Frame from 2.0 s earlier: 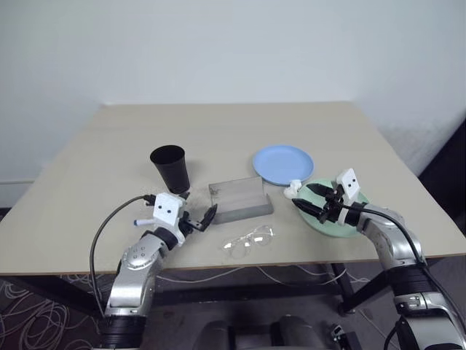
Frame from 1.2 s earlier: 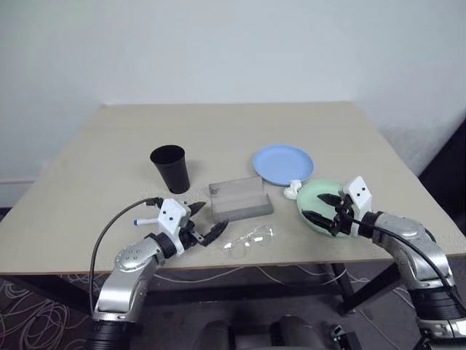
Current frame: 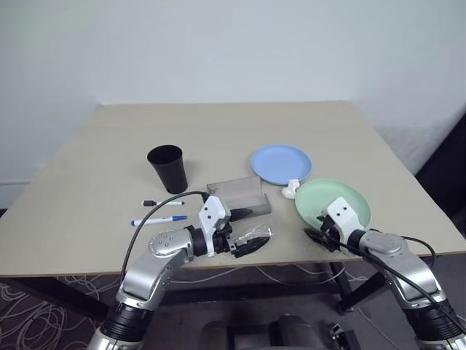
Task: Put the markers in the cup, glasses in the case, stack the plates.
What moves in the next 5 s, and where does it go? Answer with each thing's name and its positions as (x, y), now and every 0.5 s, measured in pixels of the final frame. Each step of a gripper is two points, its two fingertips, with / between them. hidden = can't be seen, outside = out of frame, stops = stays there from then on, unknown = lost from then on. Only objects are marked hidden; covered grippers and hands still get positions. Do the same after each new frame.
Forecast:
green plate: (334, 208) (337, 205) (332, 176) (294, 148) (282, 163) (283, 163) (284, 163) (280, 162) stops
left gripper: (253, 211)/(270, 238) (252, 210)/(269, 236) (250, 208)/(268, 233) (248, 205)/(267, 230) (245, 206)/(264, 230) (245, 206)/(264, 230) (247, 203)/(267, 228) stops
right gripper: (304, 230)/(317, 217) (311, 220)/(318, 216) (308, 192)/(314, 189) (278, 165)/(285, 156) (268, 174)/(281, 147) (272, 169)/(285, 143) (283, 179)/(301, 161) (294, 195)/(314, 185) (277, 190)/(302, 174) stops

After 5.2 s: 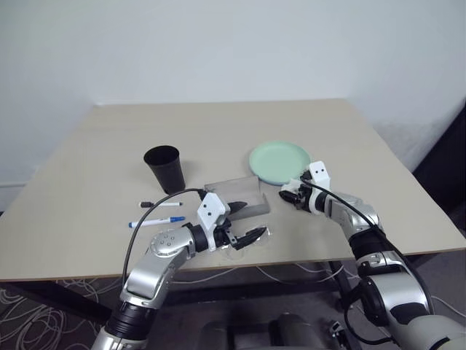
crumpled white tissue: (292, 187) (289, 188) (286, 188) (284, 180) (287, 163) (291, 167) stops
left gripper: (248, 203)/(267, 228) (246, 203)/(267, 227) (246, 203)/(266, 228) (246, 203)/(266, 227) (246, 203)/(266, 227) (242, 202)/(262, 227) (229, 207)/(237, 236) (238, 217)/(241, 245) (245, 224)/(248, 250) (246, 228)/(251, 250) (247, 231)/(252, 244)
right gripper: (279, 192)/(300, 177) (281, 191)/(296, 182) (283, 191)/(291, 186) (281, 184)/(290, 177) (279, 165)/(292, 153) (273, 167)/(292, 154) (273, 183)/(290, 166) (272, 190)/(290, 173) (271, 192)/(290, 176) stops

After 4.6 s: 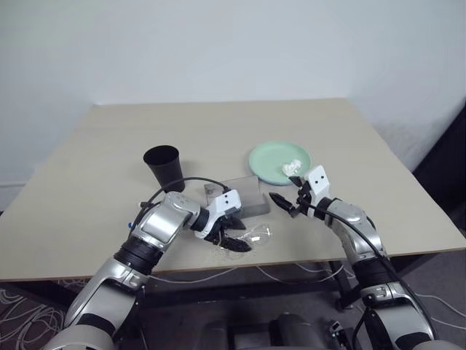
clear glasses: (248, 241) (247, 240) (247, 240) (248, 240) (248, 240) (248, 240) (248, 230) (246, 202) (237, 186) (237, 195) (237, 205)
left gripper: (246, 228)/(252, 249) (248, 231)/(252, 242) (250, 228)/(252, 233) (250, 222)/(252, 227) (249, 225)/(250, 233) (248, 231)/(250, 238) (248, 222)/(250, 226) (246, 195)/(247, 200) (239, 181)/(240, 184) (240, 188)/(240, 197) (241, 196)/(240, 210)
right gripper: (269, 193)/(288, 177) (268, 194)/(288, 178) (269, 195)/(288, 179) (272, 193)/(291, 177) (274, 192)/(294, 177) (275, 192)/(295, 177) (275, 192)/(295, 177) (275, 192)/(296, 177) (269, 210)/(285, 191) stops

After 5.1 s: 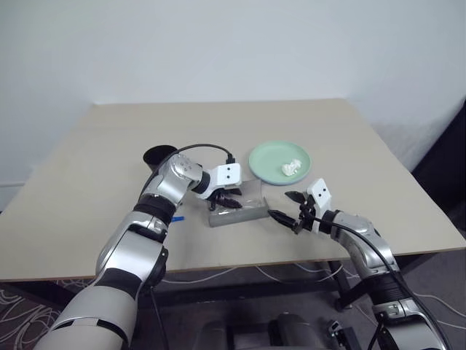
blue-capped marker: (158, 221) (158, 221) (158, 221) (158, 221) (158, 221) (158, 221) (158, 221) (158, 226) (180, 214) (218, 136) (172, 114)
left gripper: (242, 194)/(242, 207) (235, 170)/(237, 185) (228, 162)/(230, 177) (219, 180)/(222, 190) (211, 197)/(214, 204) (184, 212)/(183, 225) (161, 218)/(157, 239) (158, 220)/(155, 234) (178, 211)/(178, 219) (216, 142)/(218, 147) (169, 117)/(176, 120)
right gripper: (267, 211)/(284, 192) (264, 207)/(280, 187) (260, 204)/(277, 183) (259, 206)/(276, 185) (258, 207)/(274, 187) (256, 209)/(272, 189) (253, 210)/(269, 189) (253, 209)/(269, 188) stops

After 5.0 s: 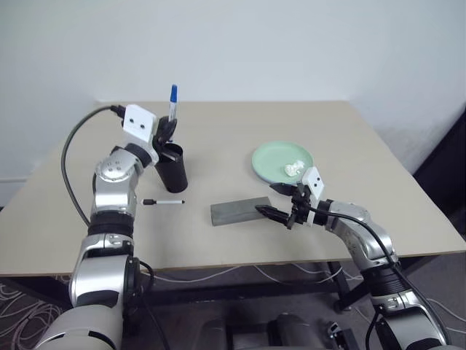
blue-capped marker: (172, 114) (171, 135) (170, 156) (168, 165) (168, 165) (168, 165) (168, 165) hidden hidden hidden (168, 165)
black-capped marker: (162, 203) (162, 203) (162, 203) (162, 203) (162, 203) (160, 204) (158, 205) (170, 184) (185, 154) (200, 125) (153, 106)
left gripper: (169, 117)/(176, 120) (170, 119)/(183, 126) (170, 122)/(190, 132) (175, 144)/(186, 163) (162, 185)/(163, 206) (160, 193)/(162, 212) (159, 201)/(160, 217) (169, 181)/(172, 190) (184, 152)/(187, 159) (198, 123)/(202, 128) (150, 105)/(157, 107)

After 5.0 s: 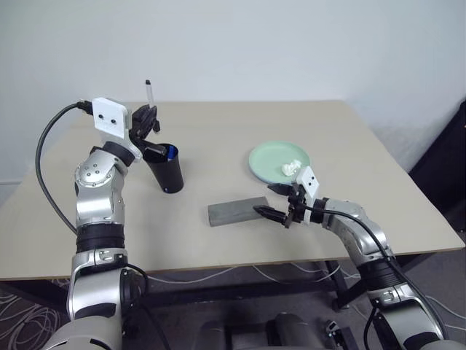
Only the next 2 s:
black-capped marker: (153, 106) (156, 128) (159, 136) (160, 151) (161, 165)
left gripper: (150, 105)/(157, 107) (152, 125)/(159, 127) (156, 132)/(162, 135) (170, 145)/(183, 152) (185, 157)/(203, 169)
right gripper: (253, 207)/(267, 186) (253, 207)/(267, 186) (248, 197)/(263, 176) (252, 196)/(267, 176) (256, 195)/(271, 176)

